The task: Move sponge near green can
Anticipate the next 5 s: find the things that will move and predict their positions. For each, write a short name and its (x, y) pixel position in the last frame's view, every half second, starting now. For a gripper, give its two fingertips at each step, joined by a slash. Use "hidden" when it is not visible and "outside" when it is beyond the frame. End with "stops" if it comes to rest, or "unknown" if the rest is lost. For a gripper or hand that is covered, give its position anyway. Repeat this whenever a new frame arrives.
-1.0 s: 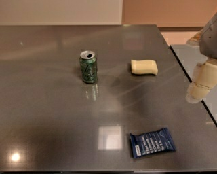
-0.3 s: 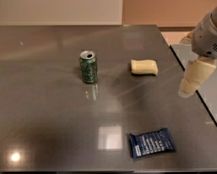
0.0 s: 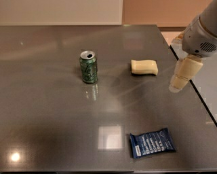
yellow sponge: (144, 68) (144, 68) (144, 68) (144, 68) (144, 68) (144, 68) (140, 70) (137, 68) (130, 69) (121, 74) (117, 76)
robot gripper: (174, 89)/(174, 42) (161, 83)/(162, 43) (152, 80)/(154, 45) (150, 80)/(152, 49) (149, 82)/(152, 52) (148, 81)/(150, 58) (147, 77)/(148, 65) (145, 75)/(145, 63) (138, 76)/(138, 64) (131, 80)/(130, 68) (126, 83)/(125, 71)

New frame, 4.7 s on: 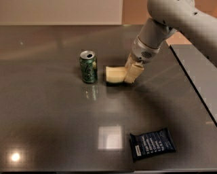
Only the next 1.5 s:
yellow sponge: (119, 75) (116, 77) (114, 78) (114, 78)
robot gripper: (129, 82)/(127, 70) (125, 83)/(123, 71) (123, 84)/(122, 71) (123, 85)/(121, 70)

